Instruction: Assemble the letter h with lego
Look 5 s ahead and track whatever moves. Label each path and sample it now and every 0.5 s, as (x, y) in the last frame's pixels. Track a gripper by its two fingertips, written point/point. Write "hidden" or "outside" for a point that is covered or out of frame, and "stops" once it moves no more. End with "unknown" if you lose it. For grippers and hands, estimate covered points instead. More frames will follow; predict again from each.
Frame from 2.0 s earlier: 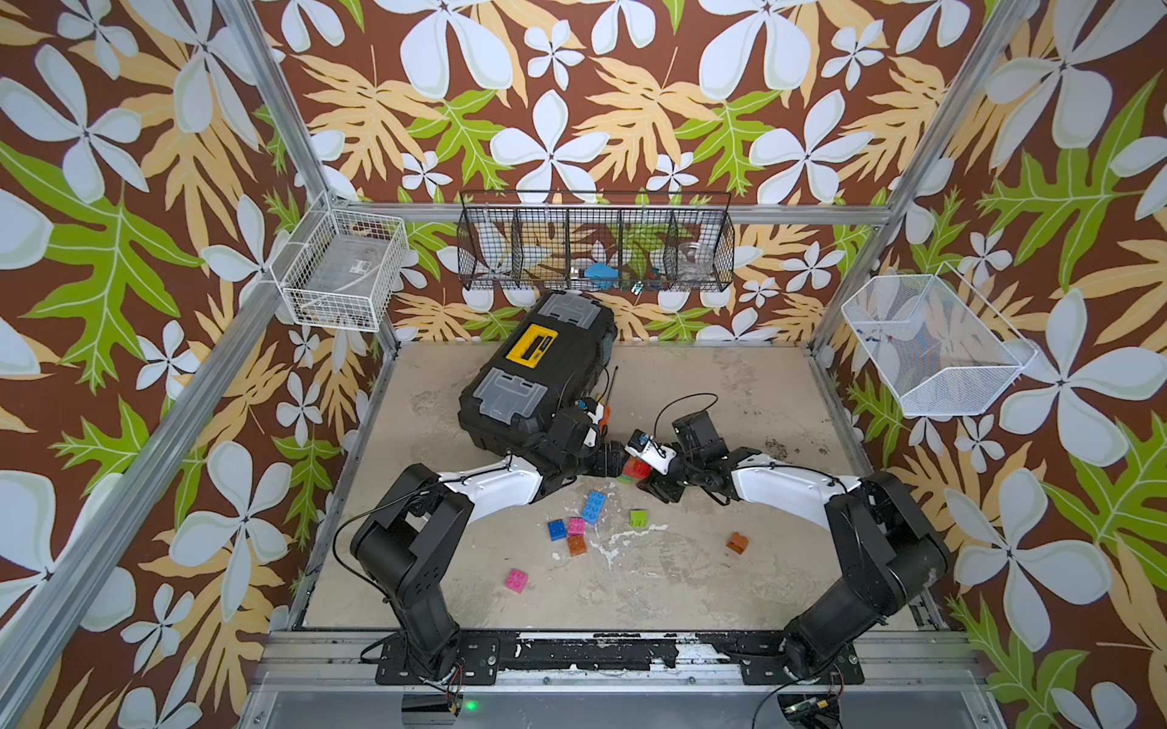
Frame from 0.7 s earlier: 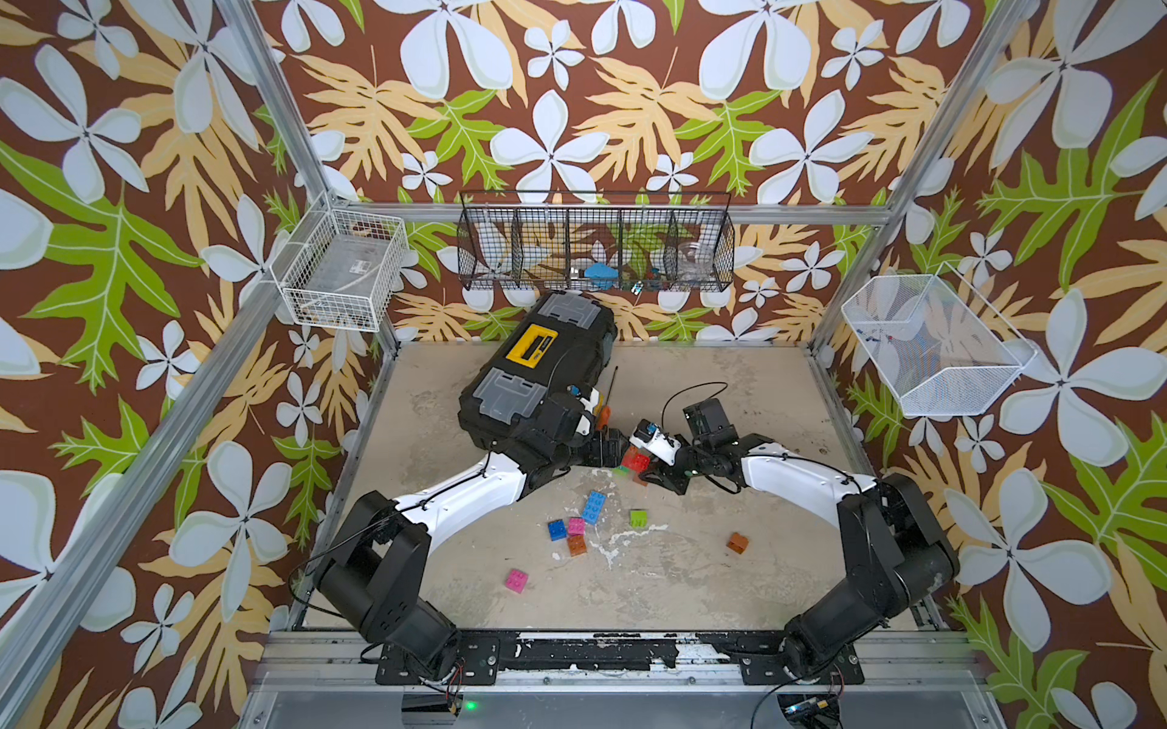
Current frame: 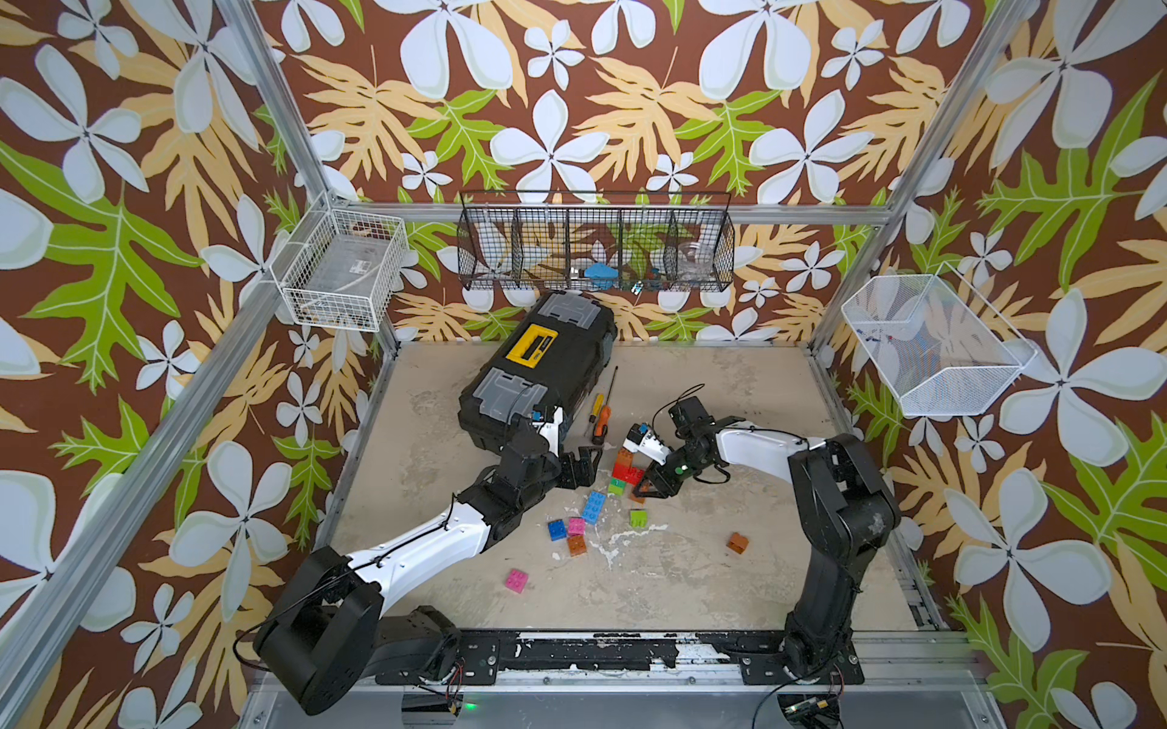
red, green and orange lego assembly: (625, 476) (631, 463) (633, 463) (633, 457) (641, 442) stops
lime green lego brick: (638, 518) (638, 518) (638, 518) (638, 518) (638, 518) (638, 518) (638, 518) hidden hidden hidden (671, 545)
robot's left gripper: (564, 447)/(602, 450) (567, 448)/(604, 451) (557, 450)/(596, 448) (531, 475)/(571, 468) (535, 487)/(574, 480) (555, 516)/(591, 509) (534, 530)/(561, 518) (509, 543)/(537, 525) (513, 529)/(539, 512) (539, 522)/(567, 516) (551, 511)/(581, 521)
robot's right gripper: (635, 494)/(641, 485) (640, 479)/(650, 471) (652, 462)/(671, 452) (635, 478)/(656, 460) (655, 436)/(680, 424) (641, 467)/(664, 455) (639, 530)/(659, 519) (624, 518)/(648, 513) (625, 515)/(646, 510) (641, 534)/(654, 530) (660, 548)/(676, 542)

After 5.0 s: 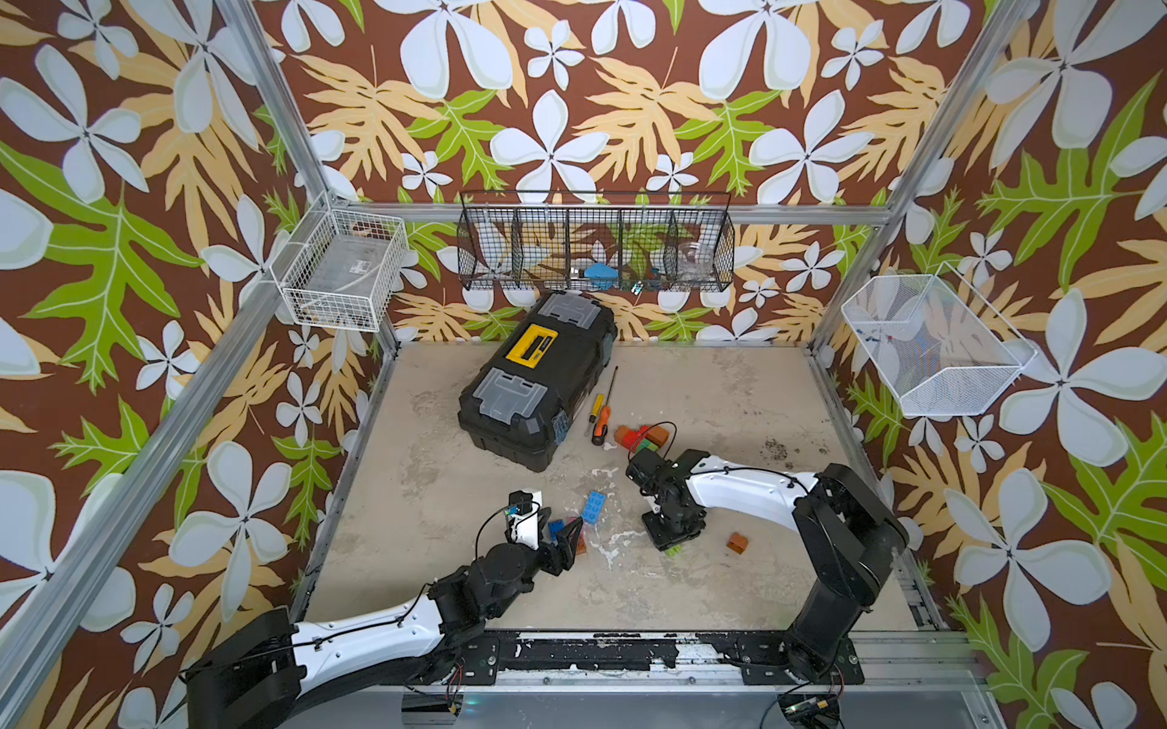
lime green lego brick: (671, 545) (671, 543) hidden (673, 538) (673, 538) (673, 538) (664, 534) (655, 532) stops
robot's left gripper: (550, 510)/(581, 520) (552, 511)/(583, 525) (620, 532)/(646, 569) (652, 536)/(673, 576) (657, 525)/(678, 558) (665, 529)/(678, 548) (664, 535)/(671, 544) (655, 536)/(662, 541) (648, 534)/(654, 538) stops
robot's right gripper: (659, 547)/(675, 540) (657, 528)/(682, 520) (661, 546)/(686, 542) (678, 523)/(704, 522) (703, 508)/(729, 512) (699, 500)/(724, 504) (697, 496)/(722, 500) (672, 516)/(693, 526) (654, 521)/(670, 542) (647, 529)/(656, 541) (644, 531)/(651, 542)

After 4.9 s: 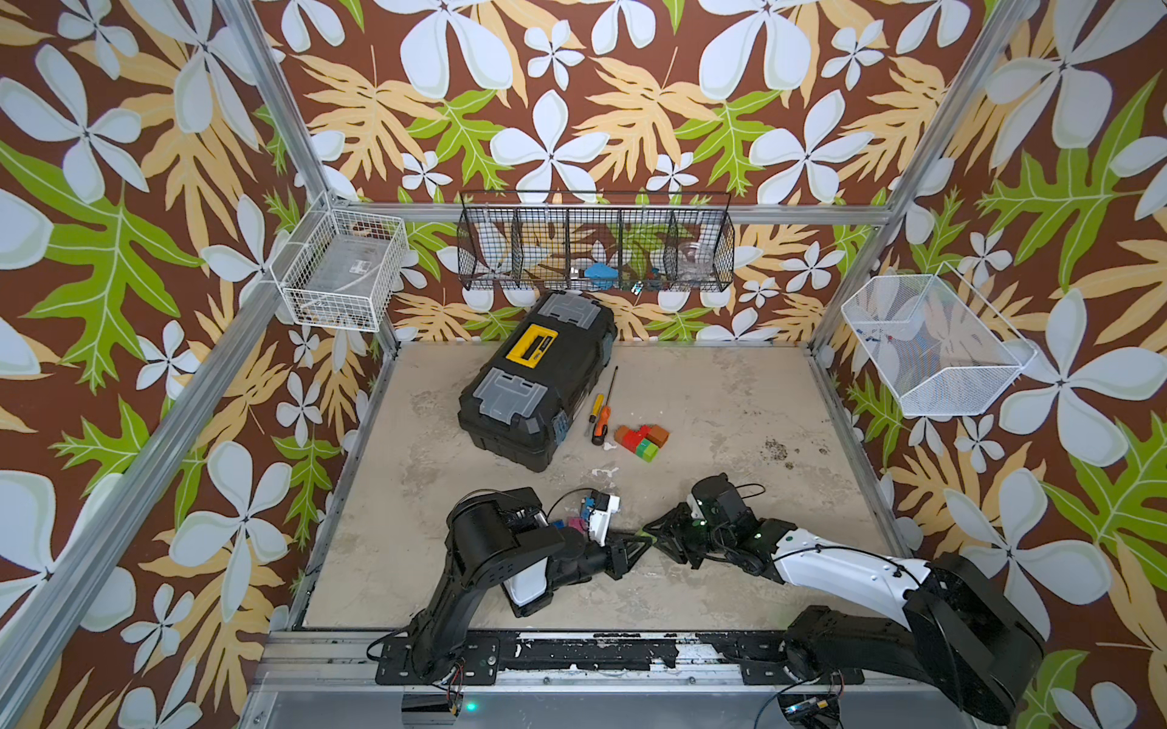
lime green lego brick: (644, 536) (669, 527) (683, 513) stops
orange lego brick: hidden (737, 541) (737, 541) (737, 541) hidden hidden hidden hidden (650, 531) (643, 536) (635, 542)
robot's left gripper: (644, 538)/(651, 541) (627, 528)/(653, 544) (617, 508)/(646, 529) (619, 508)/(648, 533) (624, 512)/(653, 537) (620, 511)/(651, 533) (619, 511)/(651, 532) (613, 503)/(647, 524) (599, 493)/(636, 499) (606, 524)/(639, 528) (630, 532)/(647, 539)
robot's right gripper: (644, 531)/(651, 542) (662, 524)/(670, 535) (683, 505)/(697, 509) (680, 484)/(704, 489) (718, 526)/(746, 538) (724, 544)/(750, 556) (729, 541)/(745, 548) (680, 521)/(694, 519) (638, 535)/(646, 520) (624, 534)/(630, 516) (628, 546)/(633, 528)

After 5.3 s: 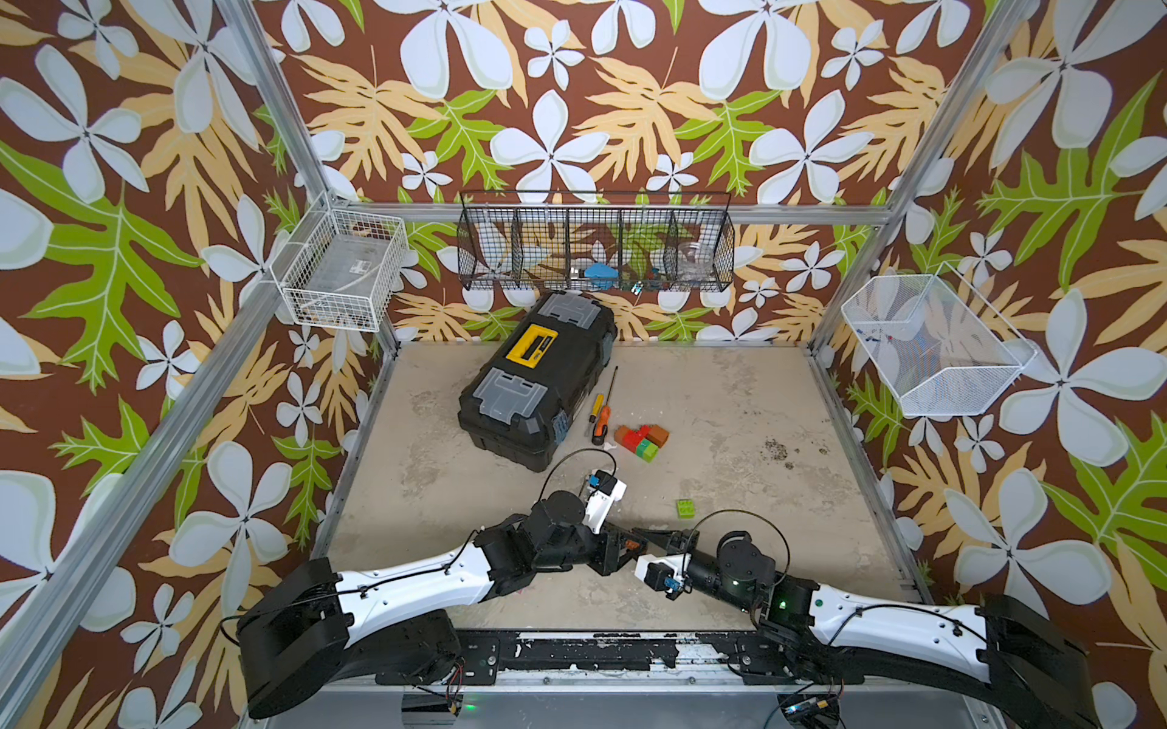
robot's left gripper: (634, 537)/(645, 543) (617, 530)/(630, 534) (619, 523)/(648, 535) (546, 489)/(589, 495) (507, 488)/(552, 480) (495, 494)/(537, 483) stops
robot's right gripper: (628, 550)/(632, 533) (657, 518)/(693, 485) (689, 468)/(732, 473) (677, 499)/(705, 498) (683, 507)/(703, 505) (671, 518)/(684, 517) (672, 514)/(699, 515) (677, 515)/(690, 518) (645, 519)/(657, 513) (633, 531)/(642, 521) (628, 538)/(636, 527)

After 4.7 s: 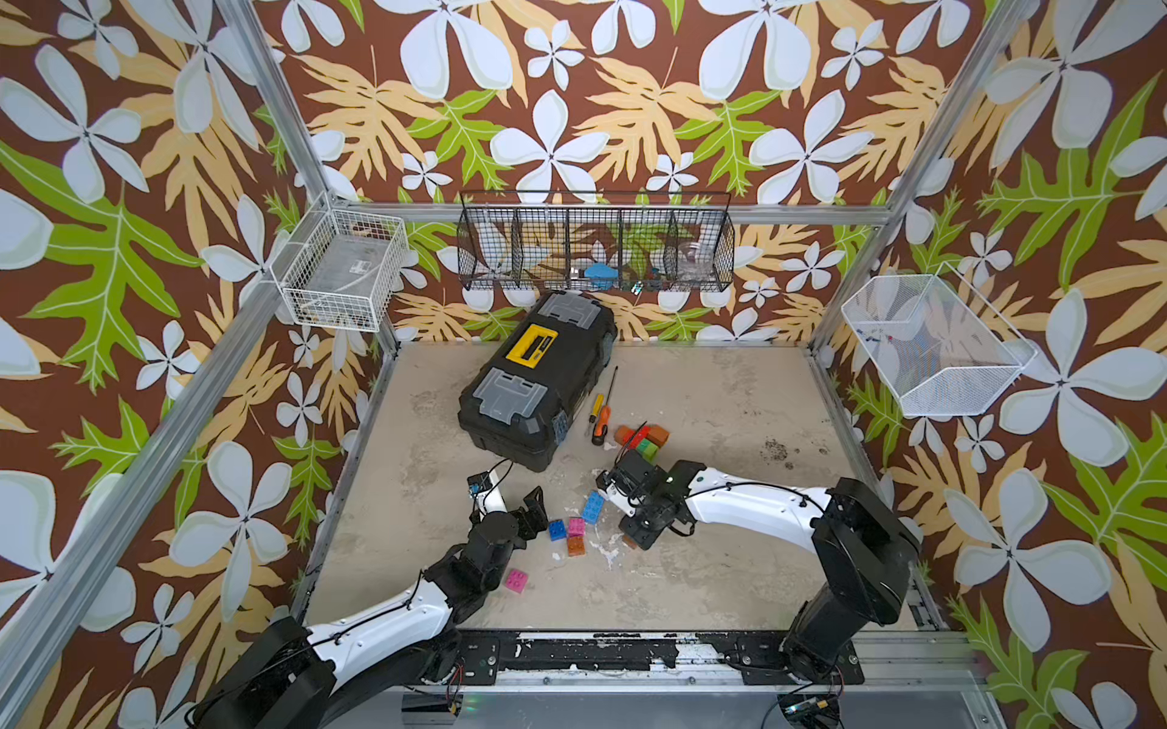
robot's left gripper: (502, 499)/(539, 490) (502, 500)/(540, 490) (502, 499)/(540, 490) (502, 499)/(540, 490) (502, 501)/(539, 492) (503, 506)/(542, 496) (496, 518)/(531, 496) (478, 517)/(510, 491) stops
robot's right gripper: (631, 534)/(640, 524) (628, 542)/(636, 531) (627, 543)/(635, 532) (626, 543)/(635, 533) (675, 509)/(688, 504) (659, 493)/(694, 482) (569, 526)/(594, 510) (545, 527)/(565, 516) (549, 531)/(561, 524) (560, 516)/(574, 513) (565, 520)/(579, 519)

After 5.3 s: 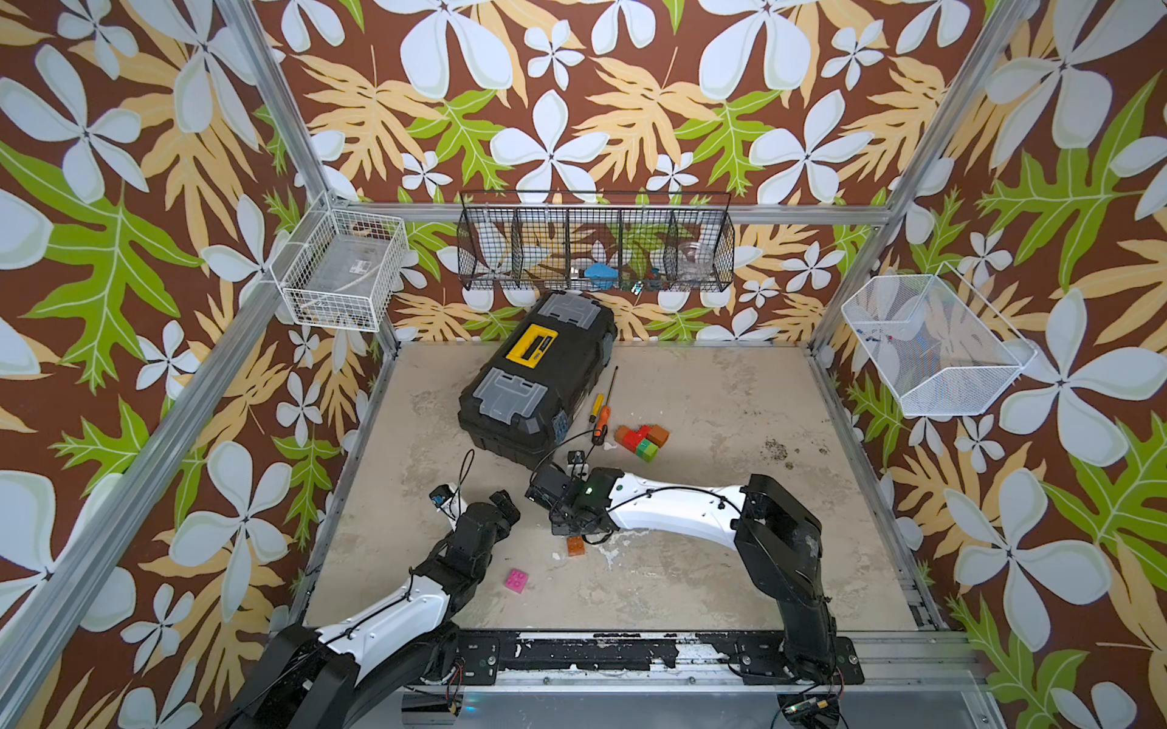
robot's left gripper: (474, 521)/(505, 494) (476, 521)/(507, 494) (477, 520)/(508, 493) (478, 520)/(509, 493) (477, 521)/(509, 494) (475, 521)/(508, 495) (475, 521)/(507, 495) (477, 521)/(509, 494) (472, 516)/(503, 487) (460, 517)/(487, 482) (449, 529)/(472, 489)
robot's right gripper: (567, 517)/(581, 517) (571, 520)/(585, 520) (567, 519)/(580, 519) (560, 512)/(573, 512) (597, 489)/(611, 488) (645, 512)/(657, 511) (635, 505)/(654, 503) (606, 526)/(627, 514) (564, 544)/(588, 530) (539, 581)/(556, 554) (515, 595)/(524, 564)

